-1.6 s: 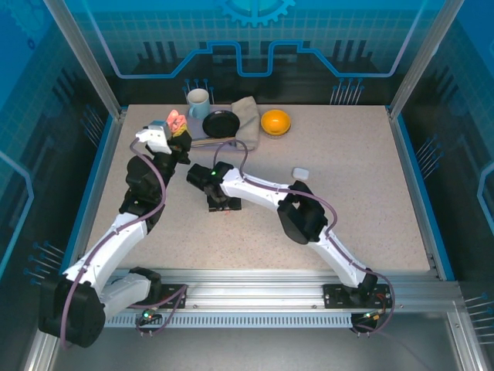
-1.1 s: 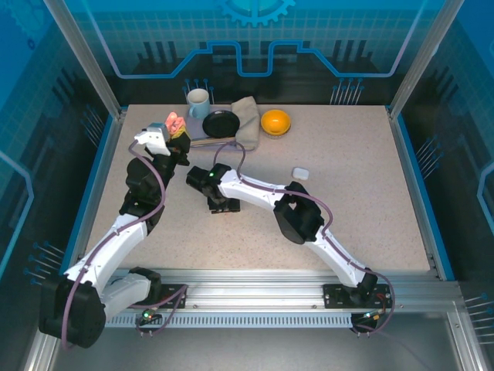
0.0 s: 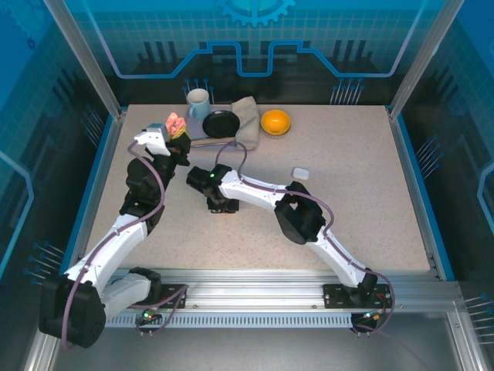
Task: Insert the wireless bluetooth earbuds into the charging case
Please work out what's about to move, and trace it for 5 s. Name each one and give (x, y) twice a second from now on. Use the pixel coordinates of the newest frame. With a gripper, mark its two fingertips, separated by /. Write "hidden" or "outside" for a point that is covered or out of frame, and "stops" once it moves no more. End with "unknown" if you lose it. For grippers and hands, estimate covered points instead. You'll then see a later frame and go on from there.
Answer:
pink charging case: (175, 124) (190, 128) (210, 134) (254, 150) (276, 147) (280, 145) stops
robot's left gripper: (177, 127)/(183, 128) (183, 130)/(188, 130) (216, 140)/(220, 141) (258, 161)/(260, 165) (280, 151)/(282, 154) (282, 150)/(284, 154) stops
robot's right gripper: (225, 210)/(230, 210) (246, 209)/(251, 209) (269, 182)/(275, 183) (299, 139)/(306, 141) (290, 136)/(296, 135) (288, 134)/(294, 133) (290, 134)/(295, 134) (292, 136)/(297, 135) (292, 139)/(296, 138) (292, 141)/(295, 140) (289, 142)/(293, 141)

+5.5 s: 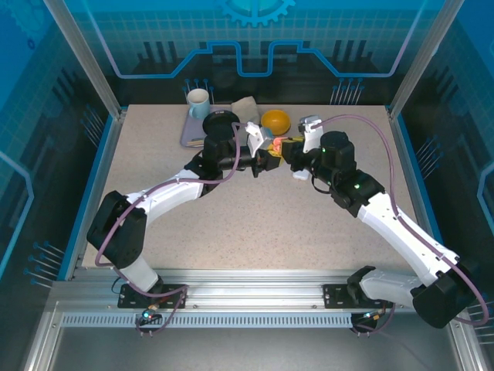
robot's right gripper: (283, 143)/(288, 141) (284, 142)/(293, 140) (285, 141)/(299, 138) (288, 134)/(303, 134) (302, 134)/(307, 135) (302, 139)/(304, 140) (297, 140)/(298, 140) (303, 139)/(305, 139) (298, 137)/(307, 139) (292, 137)/(300, 139) (290, 138)/(296, 140)

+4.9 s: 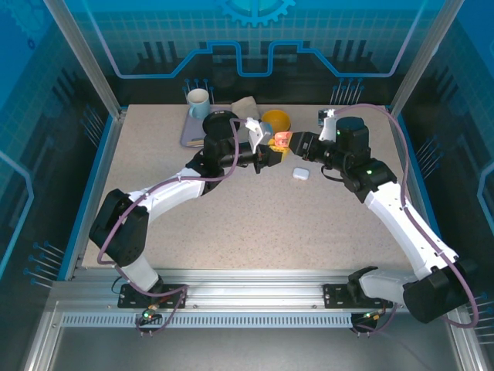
pink charging case: (284, 141) (285, 141) (285, 141) (286, 144) (286, 147) (285, 148) (283, 148) (273, 148) (271, 149) (269, 149) (266, 148)
pink earbud: hidden hidden hidden (295, 140) (292, 142) (296, 151) (317, 181) (322, 182) (322, 182) hidden (312, 185)
robot's left gripper: (286, 145)/(288, 149) (287, 146)/(289, 150) (287, 145)/(289, 150) (286, 149)/(288, 153) (287, 151)/(288, 156) (286, 153)/(288, 158) (283, 152)/(285, 156) (274, 151)/(276, 155) (271, 152)/(274, 156) (270, 153)/(273, 157) (267, 153)/(270, 157)
robot's right gripper: (290, 138)/(297, 140) (293, 137)/(297, 138) (296, 137)/(298, 137) (301, 136)/(302, 136) (297, 140)/(298, 139) (296, 141)/(296, 141) (311, 141)/(312, 140) (322, 175)/(334, 179) (315, 174)/(326, 178) (303, 182)/(311, 185) (307, 185)/(318, 190)

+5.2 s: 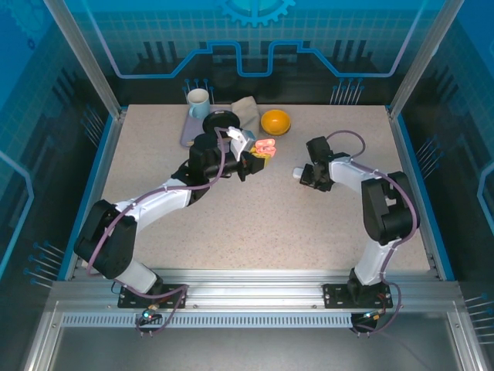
pink charging case: (266, 148) (264, 148) (260, 146) (239, 140) (228, 140) stops
pink earbud: (312, 185) (307, 185) (298, 194) hidden (277, 209) (278, 209) stops
robot's left gripper: (266, 152)/(269, 156) (265, 152)/(268, 156) (261, 151)/(264, 155) (240, 144)/(244, 148) (230, 144)/(234, 148) stops
robot's right gripper: (306, 181)/(316, 185) (306, 183)/(312, 185) (298, 191)/(301, 191) (281, 205)/(287, 202) (266, 200)/(279, 196) (271, 206)/(286, 201) (270, 208)/(282, 203) (271, 209)/(280, 205) stops

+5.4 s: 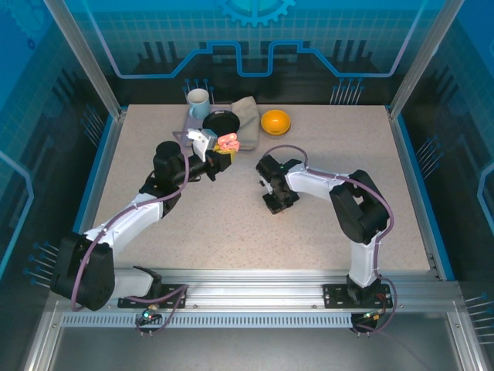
pink charging case: (228, 142) (228, 141) (232, 143) (252, 156) (270, 139) (277, 131) (274, 140) (265, 145) (261, 147) stops
pink earbud: (282, 211) (286, 211) hidden hidden hidden (293, 152) (324, 195) (338, 216) (337, 216) hidden (318, 212)
robot's left gripper: (230, 147)/(234, 150) (230, 145)/(234, 149) (233, 147)/(237, 150) (253, 160)/(256, 164) (274, 144)/(277, 148) (281, 135)/(283, 139) (283, 138)/(285, 142) (266, 150)/(269, 154) (262, 151)/(266, 155) stops
robot's right gripper: (277, 210)/(281, 208) (280, 209)/(283, 208) (285, 184)/(289, 183) (293, 134)/(298, 134) (291, 126)/(295, 125) (289, 123)/(294, 121) (304, 124)/(309, 124) (335, 186)/(350, 195) (333, 205)/(346, 214) (314, 209)/(326, 216) (321, 206)/(333, 214)

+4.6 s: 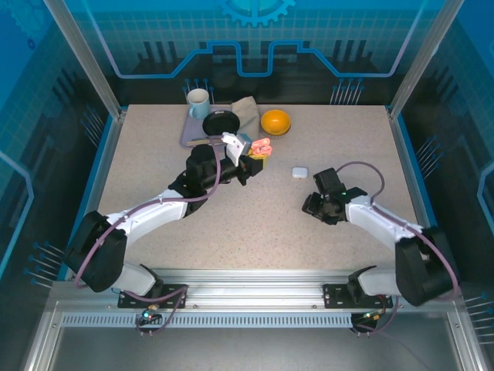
pink earbud: hidden (319, 213) (317, 220) (316, 224) (315, 222) (312, 218) (309, 214) (308, 214) (308, 215) (304, 217) (300, 217)
robot's right gripper: (309, 208)/(321, 214) (320, 206)/(331, 214) (315, 210)/(324, 216) (313, 208)/(323, 214) (311, 222)/(324, 228) (308, 222)/(319, 227) (307, 196)/(318, 200) (306, 208)/(317, 212) (304, 209)/(315, 212) (292, 214)/(305, 218) (290, 205)/(305, 205)

